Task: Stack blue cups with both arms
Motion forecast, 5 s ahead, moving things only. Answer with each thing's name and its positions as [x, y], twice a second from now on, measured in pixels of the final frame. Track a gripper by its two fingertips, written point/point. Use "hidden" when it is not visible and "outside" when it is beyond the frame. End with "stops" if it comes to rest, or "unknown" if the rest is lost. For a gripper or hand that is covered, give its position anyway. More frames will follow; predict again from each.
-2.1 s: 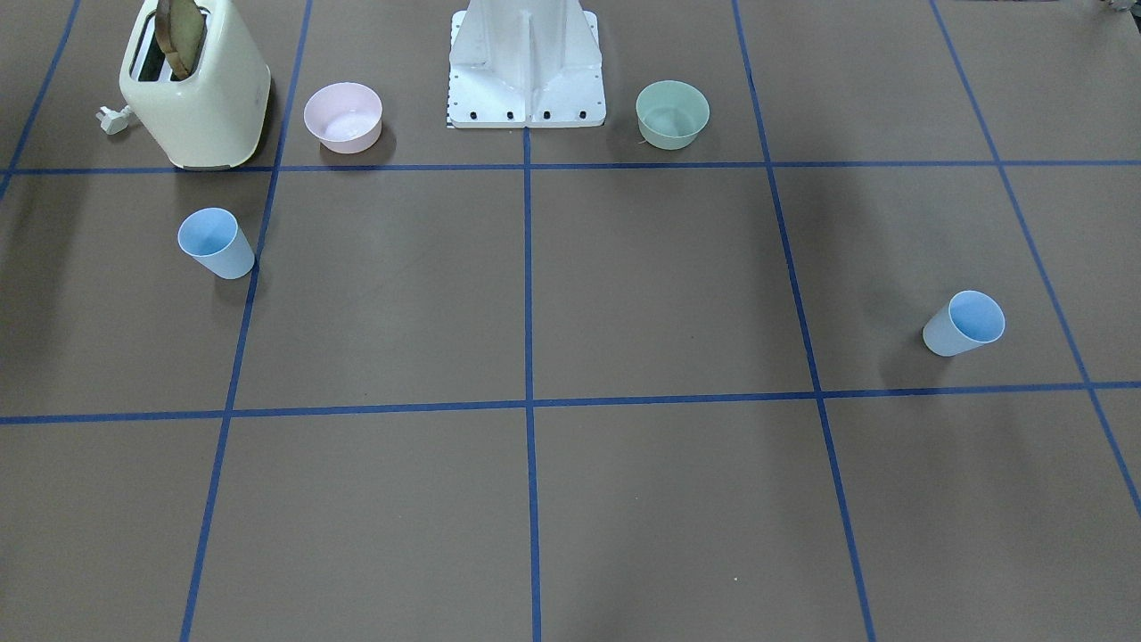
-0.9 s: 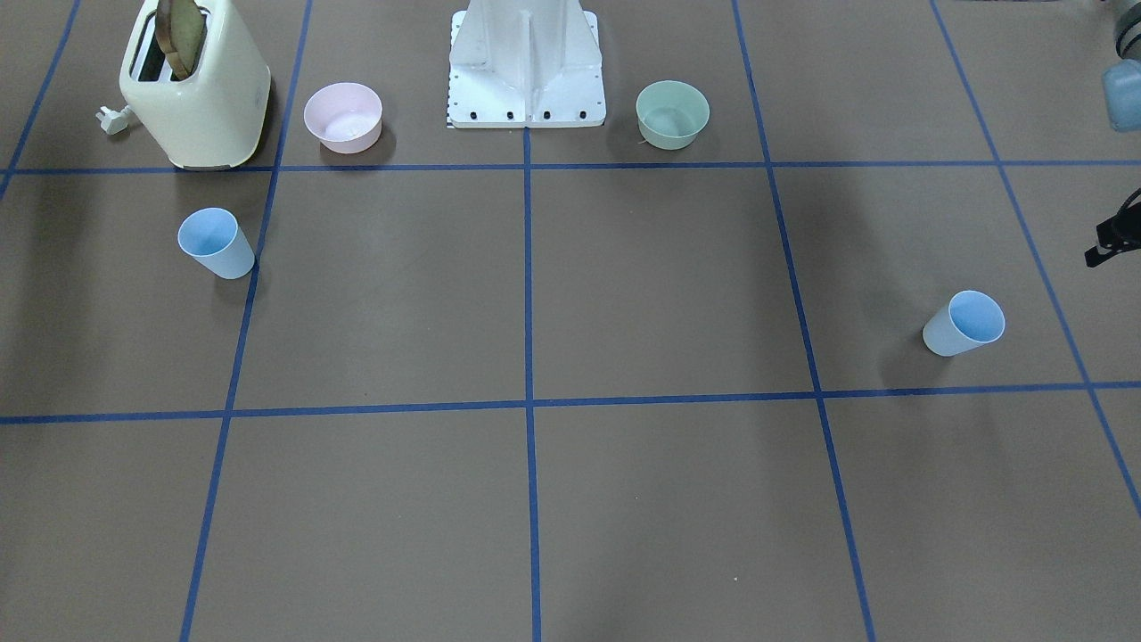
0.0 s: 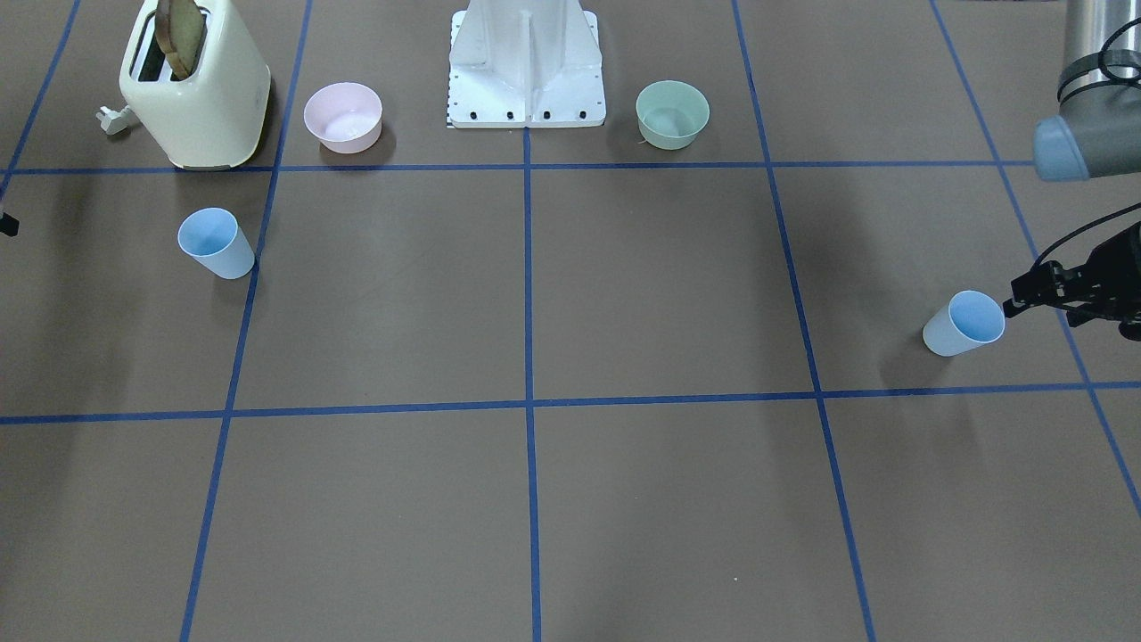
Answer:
light blue cup: [964, 323] [964, 323] [962, 322] [959, 321] [920, 318] [857, 312] [790, 304] [716, 292] [645, 281] [617, 288] [588, 296]
light blue cup: [216, 243] [216, 243] [216, 243] [216, 243] [216, 243] [216, 243] [216, 243] [216, 243] [217, 243] [229, 252] [242, 261]
robot's left gripper: [1067, 321]/[1007, 311] [1042, 331]/[986, 322] [1017, 329]/[969, 321] [1001, 327]/[970, 321] [968, 318]/[966, 317] [925, 311]/[924, 311] [807, 301]/[805, 301] [716, 285]/[714, 285] [670, 273]/[668, 273] [649, 268]/[647, 269] [614, 274]/[613, 275]
robot's right gripper: [12, 232]/outside [35, 228]/outside [51, 226]/outside [90, 228]/[25, 255] [127, 229]/[63, 256] [173, 229]/[111, 252] [198, 233]/[137, 254] [206, 236]/[152, 255] [202, 244]/[172, 255] [195, 251]/[193, 252] [196, 263]/[194, 263]

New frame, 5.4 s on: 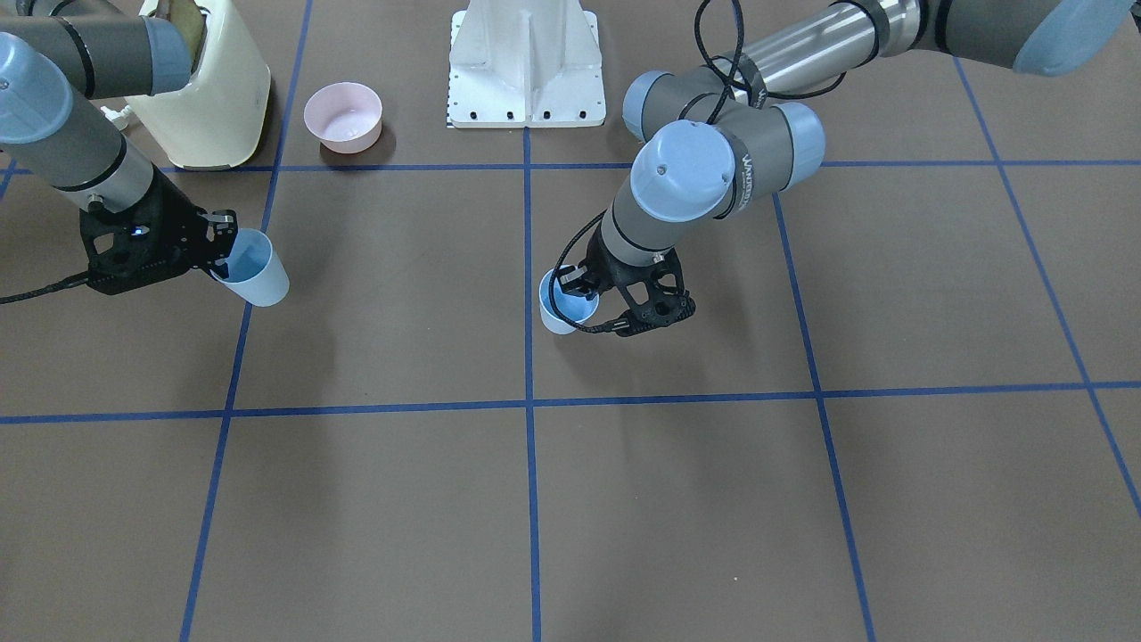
light blue cup: [567, 301] [550, 305] [536, 306] [528, 305] stops
light blue cup: [251, 268] [280, 264] [301, 262] [306, 261] [348, 258] [414, 254] [467, 255] [493, 265] [519, 274] stops
robot's left gripper: [592, 291]/[590, 292] [572, 297]/[570, 298] [559, 298]/[557, 298] [551, 297]/[546, 298] [589, 293]/[537, 299] [686, 297]/[624, 300] [786, 312]/[723, 308] [831, 318]/[769, 310] stops
robot's right gripper: [222, 276]/[220, 277] [260, 274]/[258, 274] [273, 270]/[271, 271] [276, 270]/[274, 270] [303, 269]/[301, 269] [377, 264]/[375, 264] [448, 255]/[446, 255] [490, 272]/[488, 272] [498, 282]/[496, 283] stops

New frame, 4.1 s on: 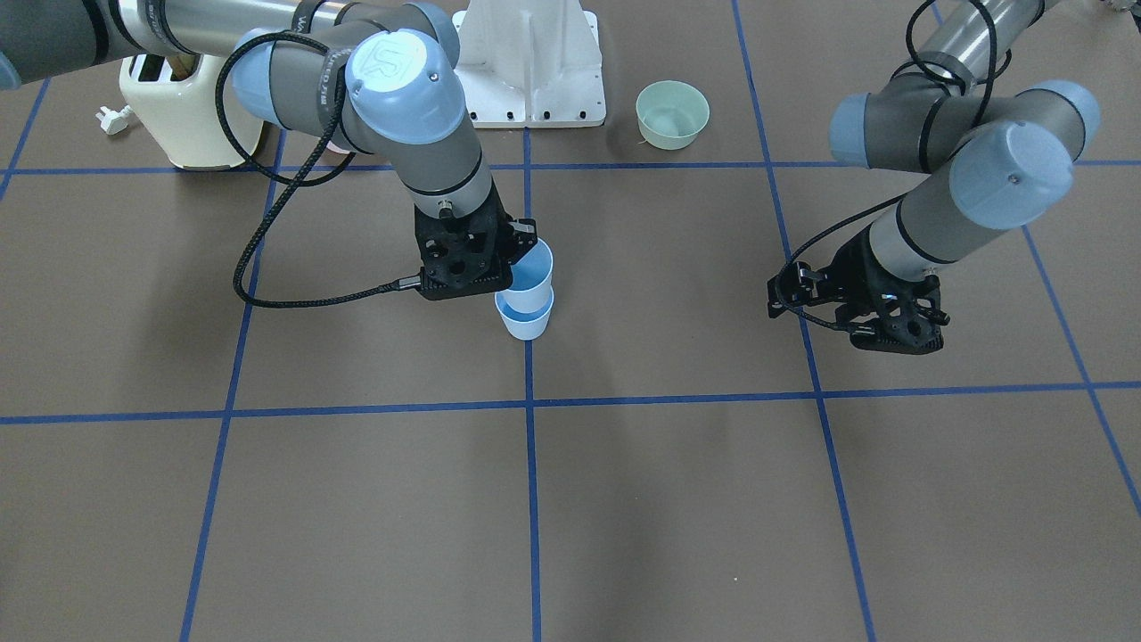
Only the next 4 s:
robot's left gripper: [834, 318]/[772, 311] [835, 318]/[773, 311] [835, 319]/[774, 311] [836, 319]/[774, 312] [837, 320]/[775, 313] [863, 327]/[799, 318] [947, 337]/[880, 319] [1061, 328]/[992, 305] [1135, 312]/[1066, 291]
robot's right gripper: [498, 282]/[496, 283] [499, 280]/[497, 281] [498, 281]/[496, 281] [502, 281]/[492, 282] [508, 282]/[483, 286] [442, 304]/[372, 314] [318, 342]/[234, 350] [122, 371]/[27, 383] outside

